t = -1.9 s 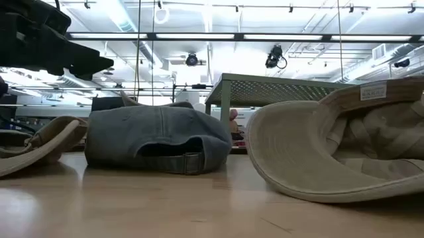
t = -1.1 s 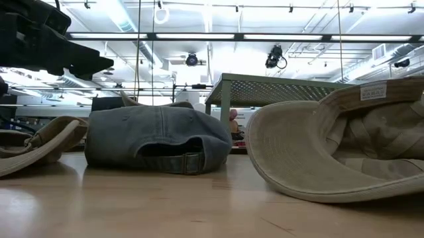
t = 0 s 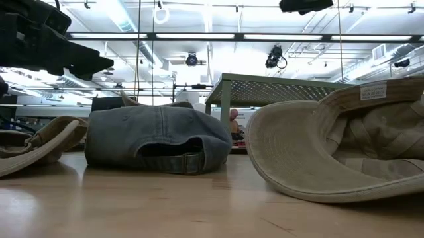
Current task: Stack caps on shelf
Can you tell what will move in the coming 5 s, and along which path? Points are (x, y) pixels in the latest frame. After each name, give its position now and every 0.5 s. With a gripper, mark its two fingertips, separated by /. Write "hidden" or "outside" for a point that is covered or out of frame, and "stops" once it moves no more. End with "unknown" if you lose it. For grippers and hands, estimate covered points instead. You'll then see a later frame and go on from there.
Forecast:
tan baseball cap: (348, 142) (348, 142) (348, 142) (349, 143) (344, 141) (317, 125) (297, 95) (305, 79) hidden hidden hidden
robot's left gripper: (113, 66)/(99, 58) (113, 66)/(99, 58) (113, 66)/(99, 58) (113, 66)/(99, 58) (113, 66)/(99, 58) (113, 66)/(99, 58) (113, 65)/(99, 58) (112, 67)/(98, 60) (111, 58)/(94, 44) (104, 29)/(82, 4) (118, 29)/(99, 8)
robot's right gripper: (302, 0)/(284, 10) (296, 58)/(277, 62) (287, 93)/(272, 93) (309, 106)/(291, 109) (311, 122)/(303, 123) (276, 89)/(276, 89) outside outside outside outside outside

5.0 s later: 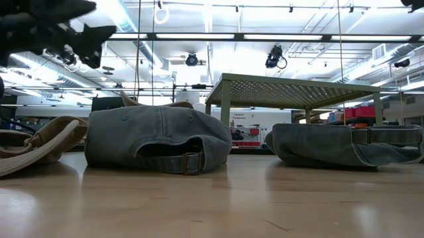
tan baseball cap: hidden hidden hidden hidden hidden hidden hidden hidden (191, 4) (196, 9) (205, 19)
robot's left gripper: (118, 29)/(99, 8) outside outside outside outside outside outside outside outside outside outside

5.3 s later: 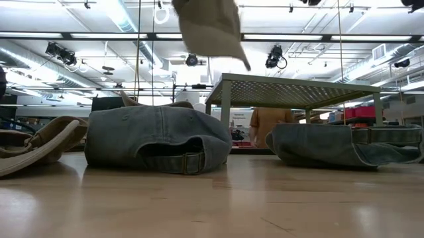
tan baseball cap: (211, 25) (242, 34) (246, 46) (258, 56) (259, 57) (260, 59) (260, 60) (254, 61) (245, 61) (246, 63) (248, 64)
robot's left gripper: outside (246, 12)/(248, 11) (250, 27)/(252, 25) (239, 42)/(243, 38) (225, 26)/(227, 10) (201, 41)/(200, 30) (206, 48)/(206, 47) (214, 54)/(214, 54) (232, 48)/(232, 47) (258, 40)/(258, 40) (263, 41)/(263, 41)
robot's right gripper: outside outside/(265, 5) (260, 28)/(261, 37) (264, 52)/(264, 56) (267, 41)/(270, 44) (295, 14)/(287, 25) (318, 92)/(317, 93) (292, 94)/(292, 94) (289, 71)/(289, 71) (290, 63)/(291, 63) (305, 68)/(305, 68)

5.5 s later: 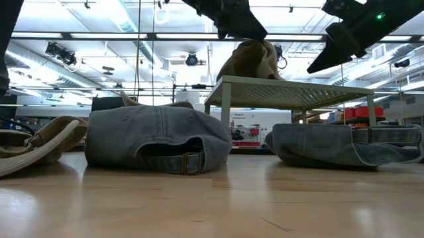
tan baseball cap: (249, 65) (249, 65) (248, 65) (248, 66) (256, 61) (264, 60) (271, 62) (271, 62) (272, 62) (271, 61) (268, 63)
robot's left gripper: (263, 37)/(266, 34) (241, 24)/(242, 25) (232, 55)/(236, 60) (233, 59)/(235, 61) (244, 40)/(245, 41) (251, 37)/(253, 37) (253, 42)/(254, 41) (254, 40)/(256, 39) (248, 47)/(249, 47) (253, 42)/(255, 42) (243, 47)/(244, 47)
robot's right gripper: (308, 70)/(308, 70) (303, 66)/(304, 66) (298, 61)/(298, 61) (298, 61)/(298, 61) (283, 33)/(283, 33) (271, 11)/(271, 11) (259, 21)/(259, 21) (266, 45)/(266, 45) (280, 52)/(280, 52) (293, 65)/(293, 65) (298, 46)/(298, 46)

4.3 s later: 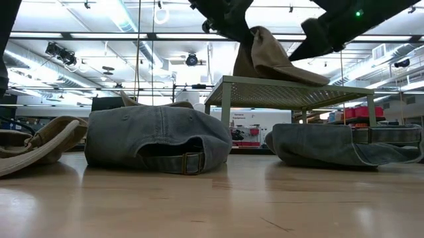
tan baseball cap: (273, 61) (269, 62) (267, 64) (266, 64) (265, 64) (263, 63) (262, 63) (260, 63) (256, 65) (249, 68) (249, 68)
robot's left gripper: (251, 44)/(252, 43) (246, 43)/(248, 43) (242, 51)/(243, 51) (242, 51)/(244, 51) (246, 54)/(247, 54) (248, 48)/(249, 48) (244, 49)/(245, 49) stops
robot's right gripper: (290, 59)/(290, 59) (294, 60)/(294, 60) (302, 44)/(302, 44) (299, 76)/(299, 76) (303, 78)/(303, 78) (303, 75)/(303, 75) (269, 25)/(269, 25) (247, 51)/(247, 51) (270, 73)/(270, 73) (281, 77)/(281, 77) (283, 83)/(283, 83)

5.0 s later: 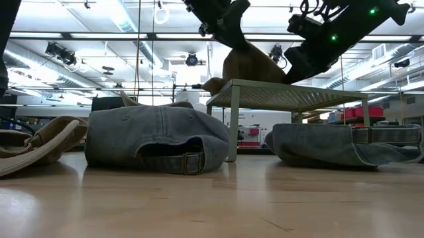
tan baseball cap: (249, 68) (251, 68) (252, 68) (252, 67) (252, 67) (252, 67) (253, 66) (255, 64) (262, 66) (265, 66) (266, 65)
robot's left gripper: (244, 51)/(246, 51) (246, 51)/(248, 51) (241, 36)/(251, 35) (198, 53)/(202, 54) (200, 61)/(204, 63) (196, 67)/(203, 67) (212, 62)/(221, 59) (240, 45)/(249, 40) (245, 37)/(254, 32) (246, 15)/(251, 10) (214, 19)/(215, 15)
robot's right gripper: (283, 83)/(283, 83) (287, 73)/(288, 73) (288, 72)/(288, 72) (289, 67)/(289, 67) (274, 40)/(274, 40) (252, 67)/(252, 67) (242, 51)/(242, 51) (248, 49)/(248, 49) (254, 58)/(254, 58) (262, 72)/(264, 72) (264, 78)/(268, 75)

